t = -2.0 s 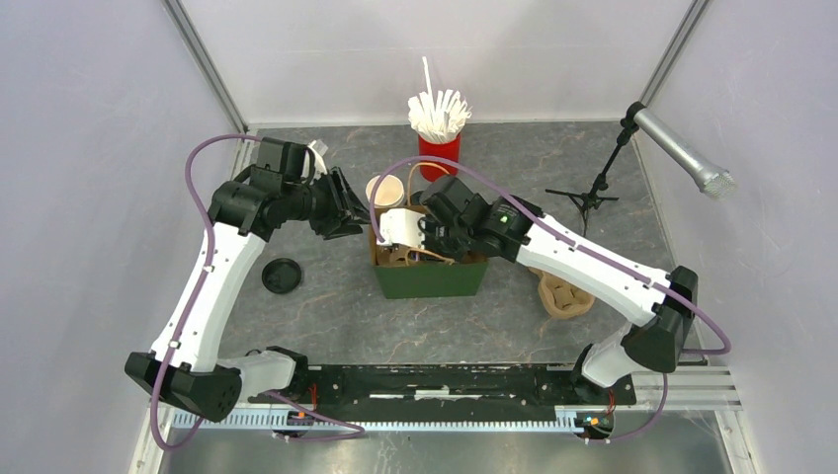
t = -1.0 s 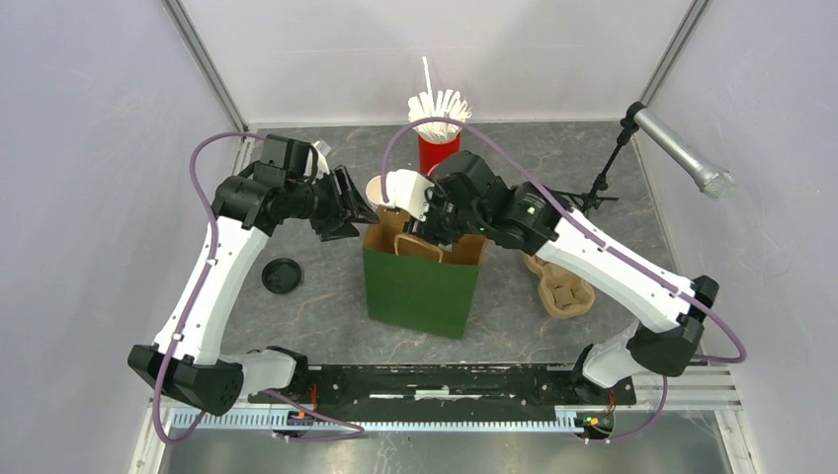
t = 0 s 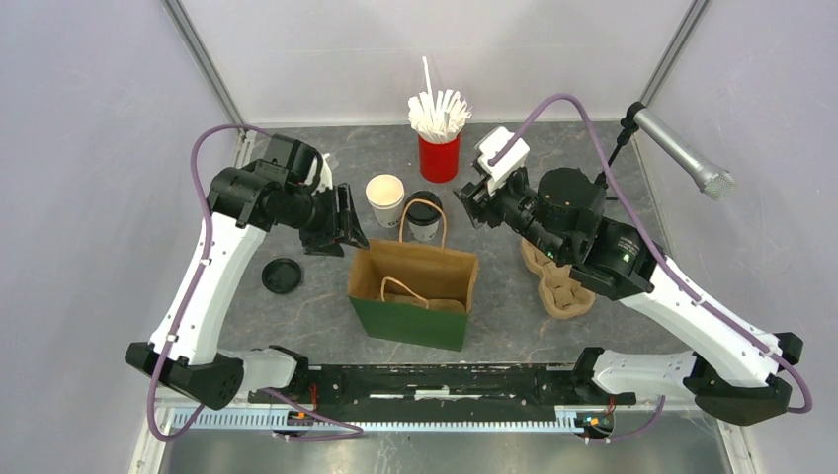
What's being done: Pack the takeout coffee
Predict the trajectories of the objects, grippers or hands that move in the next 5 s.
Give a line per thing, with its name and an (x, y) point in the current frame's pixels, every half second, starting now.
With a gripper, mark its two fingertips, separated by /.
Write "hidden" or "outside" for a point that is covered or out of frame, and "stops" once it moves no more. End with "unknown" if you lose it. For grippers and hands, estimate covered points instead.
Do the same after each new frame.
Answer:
green paper bag: (412, 292) (402, 280) (386, 268) (369, 260) (363, 261) (363, 261) (363, 261) (363, 261) (364, 261) (376, 259) (408, 253)
white coffee cup with black lid: (423, 215) (423, 215) (425, 216) (425, 218) (424, 219) (424, 219) (424, 219) (424, 219) (425, 219) (437, 218) (470, 217)
robot's left gripper: (345, 252)/(367, 246) (344, 258)/(344, 258) (324, 252)/(324, 252) (301, 251)/(301, 251) (295, 250)/(295, 250) (297, 249)/(297, 249) (299, 250)/(300, 249) (299, 248)/(300, 248) (299, 248)/(300, 247) (317, 250)/(317, 250) (347, 242)/(347, 242)
robot's right gripper: (455, 186)/(477, 164) (472, 172)/(501, 159) (441, 190)/(473, 173) (411, 194)/(441, 177) (408, 207)/(436, 189) (413, 207)/(438, 191) (412, 208)/(437, 191) (409, 203)/(437, 184) (409, 214)/(435, 193) (425, 210)/(449, 192) (469, 206)/(496, 188)

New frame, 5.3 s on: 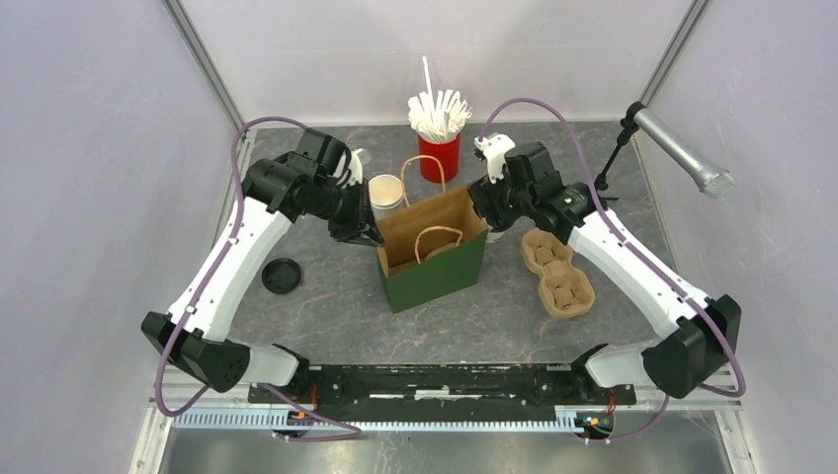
green paper bag: (431, 249) (433, 248) (433, 247) (433, 247) (433, 247) (427, 259) (437, 262) (448, 257) stops
white coffee cup with black lid: (494, 216) (507, 180) (498, 155) (468, 185) (450, 210) (434, 249) (432, 268) (436, 267) (436, 263) (441, 264) hidden
robot's left gripper: (382, 243)/(382, 243) (377, 214)/(389, 211) (361, 231)/(379, 226) (368, 231)/(384, 226) (374, 227)/(387, 224) (397, 203)/(408, 199) (368, 229)/(389, 224) (357, 250)/(385, 244) (364, 265)/(388, 257) (386, 263)/(402, 258) (397, 257)/(397, 257)
robot's right gripper: (479, 214)/(507, 197) (501, 193)/(534, 176) (498, 161)/(532, 135) (471, 197)/(493, 162) (452, 223)/(468, 186) (438, 262)/(448, 223) (431, 279)/(440, 240) (433, 279)/(442, 240) (425, 269)/(436, 231) (428, 269)/(440, 231) (453, 282)/(461, 243)

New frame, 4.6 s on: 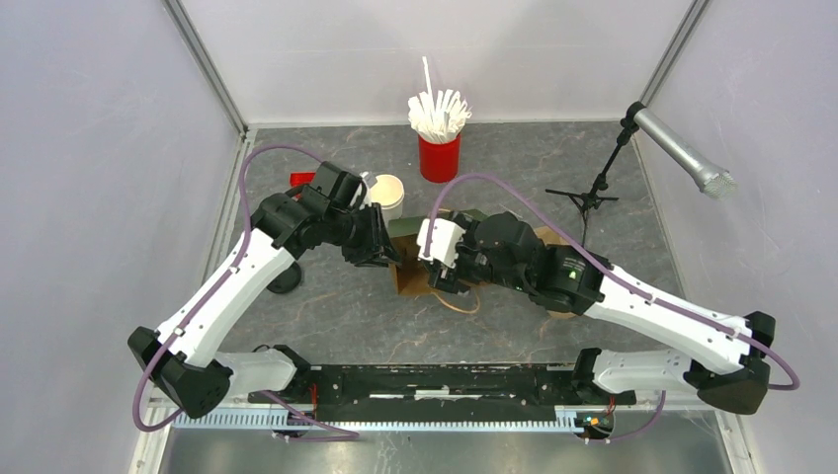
robot's left gripper: (393, 262)/(399, 260) (397, 254)/(397, 254) (373, 253)/(391, 247) (357, 279)/(381, 271) (364, 267)/(383, 262) (379, 263)/(379, 263) (384, 266)/(384, 266) (373, 275)/(390, 272) (382, 265)/(396, 264) (389, 268)/(403, 267) (397, 267)/(397, 267)
robot's right gripper: (436, 271)/(447, 233) (452, 288)/(458, 249) (430, 302)/(434, 262) (435, 294)/(440, 255) (439, 295)/(445, 256) (434, 294)/(433, 257) (437, 283)/(433, 247) (437, 281)/(434, 246) stops

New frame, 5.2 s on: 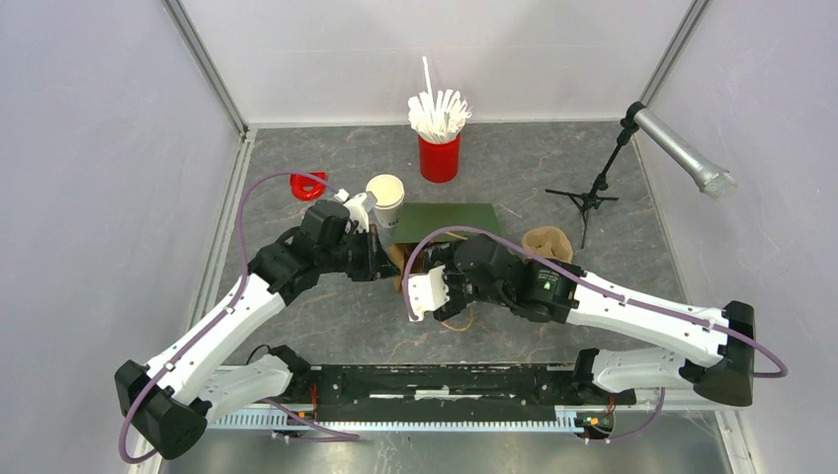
robot's right gripper: (444, 282)/(439, 246) (447, 284)/(437, 252) (449, 285)/(439, 252) (450, 282)/(440, 251) (453, 280)/(443, 249) (464, 279)/(454, 249) (468, 273)/(458, 243) (468, 275)/(458, 246) (467, 271)/(457, 242) stops

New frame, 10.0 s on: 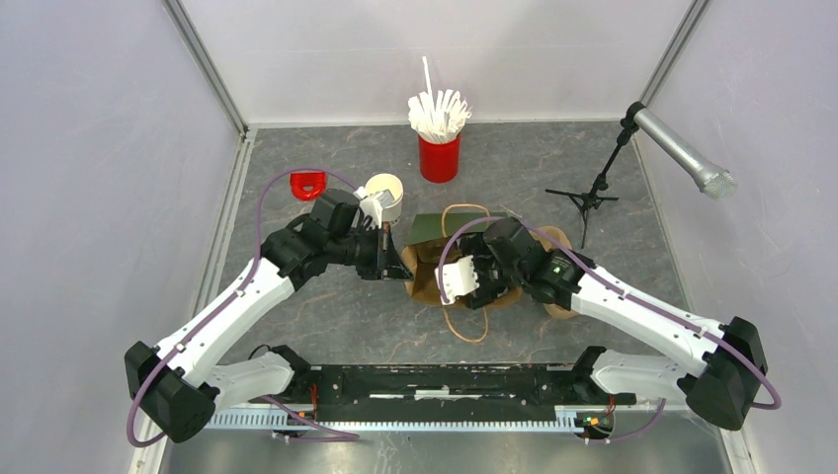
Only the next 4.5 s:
robot's left gripper: (412, 277)/(412, 277) (415, 274)/(415, 274) (418, 268)/(418, 268) (419, 267)/(419, 267) (418, 266)/(418, 266) (416, 266)/(416, 266) (419, 256)/(421, 254) (409, 247)/(421, 238) (391, 237)/(421, 216) (366, 230)/(400, 216)
robot's right gripper: (477, 278)/(469, 241) (478, 283)/(469, 245) (473, 270)/(467, 235) (472, 263)/(469, 231) (463, 253)/(463, 225) (455, 232)/(459, 208) (454, 212)/(462, 189) (454, 196)/(469, 171) (441, 162)/(468, 139) (440, 94)/(471, 76)

